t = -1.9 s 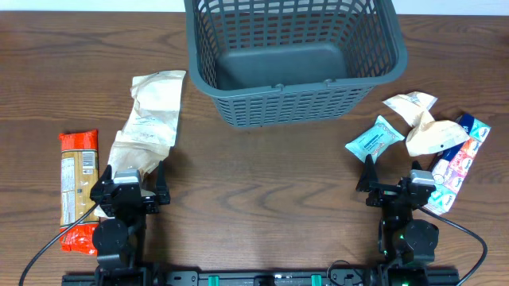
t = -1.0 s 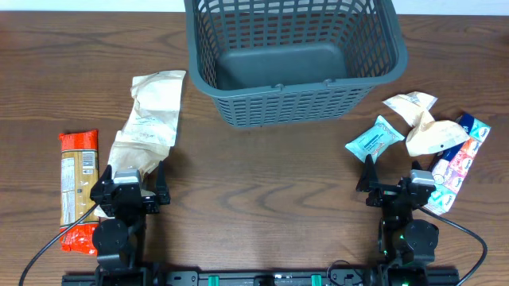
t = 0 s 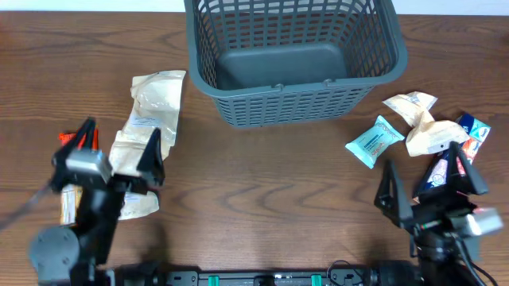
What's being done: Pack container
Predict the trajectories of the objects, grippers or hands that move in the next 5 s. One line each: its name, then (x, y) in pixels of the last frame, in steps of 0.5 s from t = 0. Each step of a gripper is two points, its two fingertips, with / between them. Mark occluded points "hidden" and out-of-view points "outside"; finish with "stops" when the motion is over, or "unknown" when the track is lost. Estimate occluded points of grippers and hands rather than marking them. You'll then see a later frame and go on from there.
robot's left gripper: (99, 117)/(156, 128) (142, 76)/(188, 104) (145, 77)/(189, 104) (90, 89)/(147, 95) (76, 115)/(133, 113) (87, 115)/(140, 113) stops
robot's right gripper: (396, 159)/(453, 142) (396, 173)/(452, 133) (370, 134)/(417, 109) (415, 101)/(476, 103) (464, 124)/outside (494, 118)/outside (470, 117)/outside (453, 121)/(490, 141) (423, 116)/(457, 127) (428, 116)/(463, 111) (414, 119)/(446, 112)

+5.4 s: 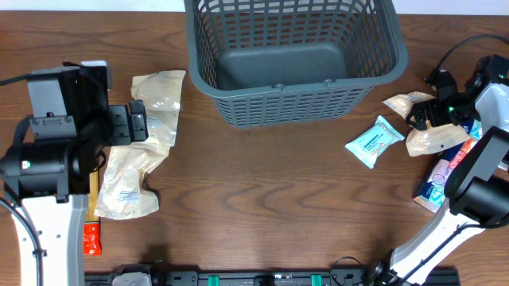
small crumpled beige pouch: (425, 125) (425, 125) (423, 122) (422, 119) (435, 101) (422, 72) (386, 45) (349, 17) (323, 33) (327, 48) (311, 72)
robot's right gripper: (409, 120)/(441, 113) (409, 115)/(441, 110) (403, 118)/(421, 115) (413, 114)/(413, 114) (420, 106)/(420, 106) (489, 28)/(489, 28) outside outside (314, 26)/(314, 26) (329, 44)/(329, 44) (314, 43)/(345, 33)

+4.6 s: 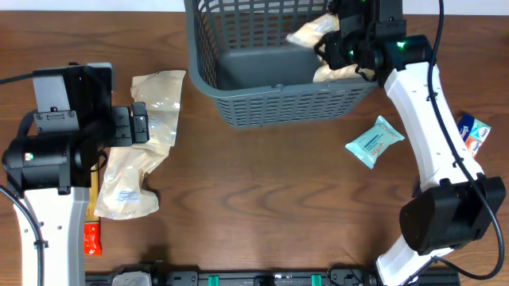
small crumpled beige pouch: (329, 51) (307, 78) stops
colourful Kleenex tissue multipack: (453, 164) (453, 164) (453, 164) (453, 164) (453, 164) (453, 164) (452, 163) (451, 162) (457, 125) (472, 33) (377, 25)
robot's right gripper: (323, 46)/(336, 43) (317, 30)/(347, 21) outside (490, 74)/outside (448, 112)/(488, 131) (438, 149)/(474, 165) (437, 162)/(464, 175) (448, 166)/(450, 168) (459, 143)/(460, 144) (483, 9)/(485, 9) outside

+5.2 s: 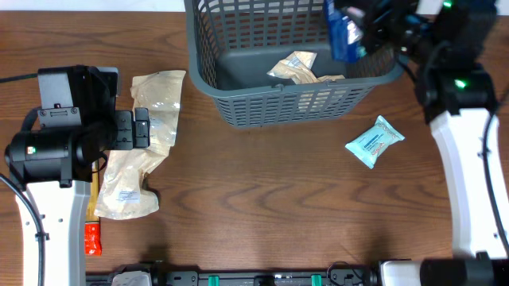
colourful Kleenex tissue multipack: (345, 22) (295, 54) (263, 75) stops
robot's left gripper: (95, 122)/(144, 123) (95, 122)/(144, 123) (95, 121)/(144, 122) (94, 115)/(144, 117) (95, 113)/(144, 114) (97, 112)/(145, 113) (97, 113)/(145, 114) (97, 115)/(146, 117) (98, 119)/(146, 121) stops
robot's right gripper: outside (303, 33)/(316, 17) (297, 40)/(318, 12) (376, 6)/outside (474, 96)/outside (419, 126)/(452, 157) (388, 141)/(413, 170) (378, 129)/(402, 151) (374, 130)/(393, 151) (375, 133)/(394, 155) (379, 141)/(389, 153)

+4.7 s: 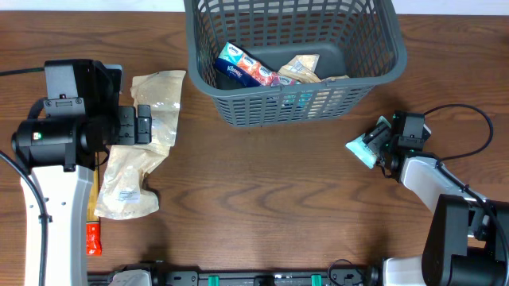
teal wipes packet: (375, 141) (379, 143) (390, 136) (437, 81) (433, 29) (351, 46) (326, 81) (347, 78) stops
robot's left gripper: (98, 120)/(146, 121) (98, 120)/(146, 121) (98, 120)/(146, 121) (98, 117)/(146, 119) (97, 116)/(146, 117) (100, 116)/(148, 118) (100, 117)/(148, 118) (91, 110)/(141, 111) (82, 107)/(133, 107) (97, 110)/(137, 111) (119, 100)/(155, 102)
robot's right gripper: (375, 136)/(393, 157) (383, 146)/(385, 148) (399, 137)/(399, 137) (489, 106)/(489, 106) (427, 26)/(427, 26) (347, 43)/(347, 43) (322, 50)/(346, 46) (332, 54)/(364, 48) (429, 84)/(495, 89) (442, 87)/outside (440, 87)/(507, 95)

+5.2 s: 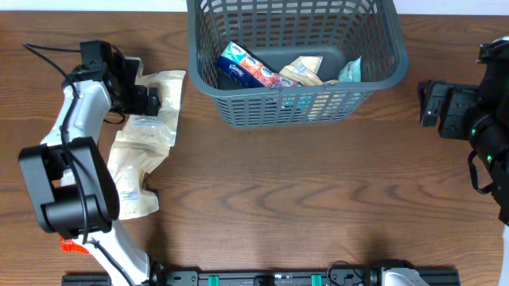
beige snack pouch with brown print: (154, 110) (154, 110) (153, 109) (153, 109) (152, 99) (132, 60) (133, 27) (213, 24) (267, 42) (258, 64) (254, 72)
robot's left gripper: (124, 103)/(158, 105) (128, 104)/(161, 106) (131, 107)/(163, 108) (142, 108)/(154, 108) (147, 107)/(148, 107) (123, 65)/(124, 65) (94, 5)/(95, 6) (207, 5)/(208, 5) (246, 16)/(266, 37) (224, 5)/(255, 28) (64, 67)/(112, 54)
robot's right gripper: (435, 88)/(501, 95) (428, 89)/(493, 96) (426, 93)/(490, 100) (426, 95)/(489, 101) (425, 96)/(489, 102) (426, 96)/(489, 102) (425, 96)/(489, 102) (425, 96)/(488, 102) (422, 101)/(485, 106) stops

